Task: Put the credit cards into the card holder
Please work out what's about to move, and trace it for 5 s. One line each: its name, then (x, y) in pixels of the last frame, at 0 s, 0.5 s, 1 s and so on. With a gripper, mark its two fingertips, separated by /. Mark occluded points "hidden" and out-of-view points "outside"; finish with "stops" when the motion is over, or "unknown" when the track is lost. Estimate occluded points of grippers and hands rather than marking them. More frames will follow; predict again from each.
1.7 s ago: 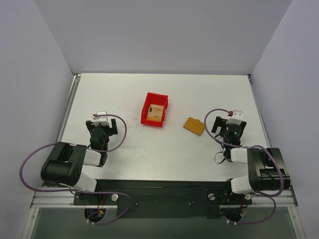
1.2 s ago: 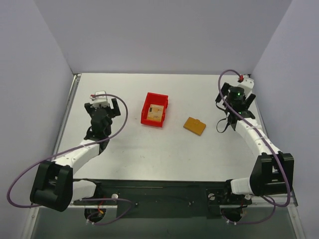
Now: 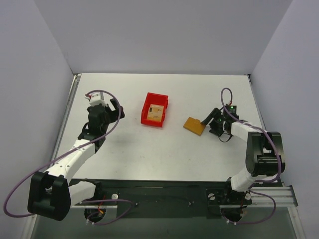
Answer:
orange card holder: (194, 126) (193, 126) (193, 126) (191, 125) (181, 123) (177, 119) (175, 115) (173, 111) (173, 111) (173, 109) (174, 108)
robot's left gripper: (106, 112)/(122, 107) (106, 113)/(121, 108) (109, 112)/(124, 108) (126, 107)/(138, 106) (148, 109)/(157, 113) (155, 111)/(161, 117) (157, 113)/(162, 118) (166, 117)/(167, 120) (166, 116)/(167, 118) stops
robot's right gripper: (202, 124)/(208, 130) (201, 126)/(203, 127) (202, 126)/(202, 126) (198, 122)/(198, 122) (188, 117)/(188, 117) (183, 113)/(183, 113) (183, 105)/(183, 105) (183, 107)/(183, 107) (183, 107)/(183, 107) (184, 108)/(184, 109) (185, 106)/(189, 107)

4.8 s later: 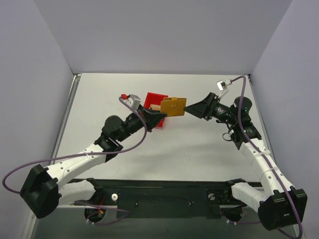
orange card holder: (173, 107) (176, 110) (178, 114) (182, 116) (188, 116) (182, 114) (180, 113) (178, 114) (175, 115) (173, 111) (169, 110)
robot's left gripper: (166, 113)/(166, 113) (168, 124)/(168, 124) (171, 122)/(172, 122) (171, 121)/(176, 125) (140, 100)/(156, 105) (157, 108)/(164, 113) (165, 113)/(166, 119) (166, 113)/(168, 119) (170, 114)/(170, 114) (168, 107)/(168, 107) (165, 109)/(166, 109)
robot's right gripper: (185, 108)/(188, 109) (185, 103)/(188, 107) (182, 108)/(187, 114) (184, 113)/(184, 113) (191, 111)/(191, 111) (185, 109)/(185, 109) (183, 108)/(183, 108) (181, 110)/(181, 110) (178, 111)/(179, 111) (181, 109)/(186, 107) (172, 116)/(179, 113)

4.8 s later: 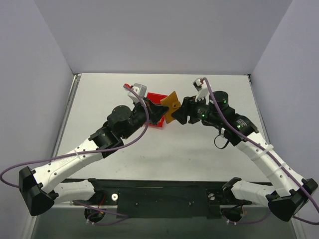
orange card holder: (170, 107) (166, 115) (167, 116) (166, 116) (165, 116) (165, 114) (165, 116) (165, 120) (166, 126) (170, 137) (176, 144)
robot's left gripper: (167, 106)/(167, 106) (164, 113)/(164, 113) (165, 114)/(165, 115) (163, 114)/(163, 115) (162, 115)/(163, 115) (161, 113)/(161, 113) (161, 116)/(162, 116) (162, 116)/(163, 116) (163, 121)/(163, 121) (161, 138)/(164, 139) (154, 146)/(161, 147)
robot's right gripper: (172, 114)/(179, 111) (171, 114)/(178, 112) (168, 113)/(176, 111) (168, 113)/(173, 112) (176, 112)/(176, 112) (186, 111)/(193, 110) (172, 114)/(178, 112) (172, 115)/(175, 115) (176, 119)/(176, 119) (179, 137)/(179, 137) (178, 140)/(178, 140)

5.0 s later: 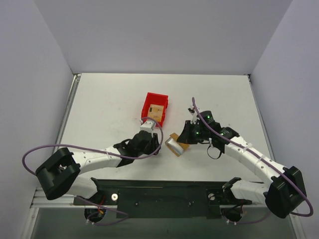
orange card holder: (177, 144) (170, 149) (175, 140) (176, 139) (177, 139) (183, 139) (188, 140) (194, 140) (199, 141) stops
robot's left gripper: (154, 145)/(161, 147) (151, 146)/(157, 147) (151, 147)/(158, 147) (157, 147)/(163, 147) (170, 136)/(177, 137) (173, 138)/(180, 139) (181, 135)/(187, 137) (188, 139)/(194, 141) (196, 139)/(202, 142) (196, 141)/(202, 144) (193, 139)/(200, 140)
robot's right gripper: (178, 140)/(178, 140) (174, 141)/(174, 141) (183, 136)/(183, 136) (185, 137)/(185, 137) (187, 136)/(187, 136) (194, 138)/(194, 138) (202, 142)/(202, 142) (203, 142)/(208, 145) (205, 140)/(211, 144) stops

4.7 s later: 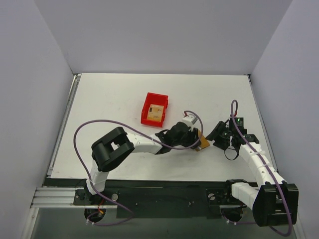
orange card holder: (200, 141) (200, 141) (195, 138) (187, 136) (179, 134) (180, 133) (181, 132) (180, 133) (177, 136) (175, 139) (174, 142)
robot's left gripper: (195, 140)/(201, 143) (192, 137)/(199, 138) (192, 136)/(192, 136) (184, 134)/(184, 134) (179, 140)/(179, 140) (181, 141)/(181, 141) (183, 140)/(183, 140) (178, 136)/(184, 142) (161, 129)/(171, 135) (152, 131)/(161, 137) (156, 131)/(162, 138)
robot's right gripper: (207, 139)/(212, 143) (207, 139)/(212, 143) (205, 139)/(211, 143) (193, 134)/(199, 137) (192, 127)/(196, 131) (186, 130)/(191, 135) (185, 137)/(185, 137) (189, 137)/(189, 137) (187, 136)/(187, 136) (181, 140)/(181, 140) (179, 142)/(179, 142)

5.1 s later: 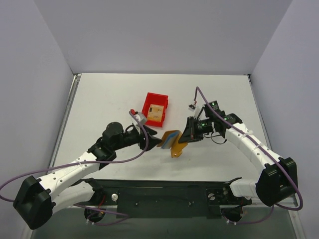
orange card holder: (173, 142) (174, 143) (171, 144) (168, 145) (165, 151) (163, 156) (163, 154) (164, 154) (165, 154) stops
robot's left gripper: (157, 132)/(162, 140) (159, 135)/(164, 143) (161, 135)/(165, 141) (163, 140)/(163, 140) (157, 149)/(157, 149) (155, 156)/(156, 156) stops
robot's right gripper: (179, 142)/(179, 142) (178, 143)/(178, 143) (177, 144)/(177, 144) (176, 144)/(178, 145) (182, 141)/(186, 141) (173, 146)/(174, 146) (172, 145)/(172, 146) (170, 149)/(170, 149) (170, 154)/(171, 154) (172, 152)/(173, 152) (173, 152)/(174, 152)

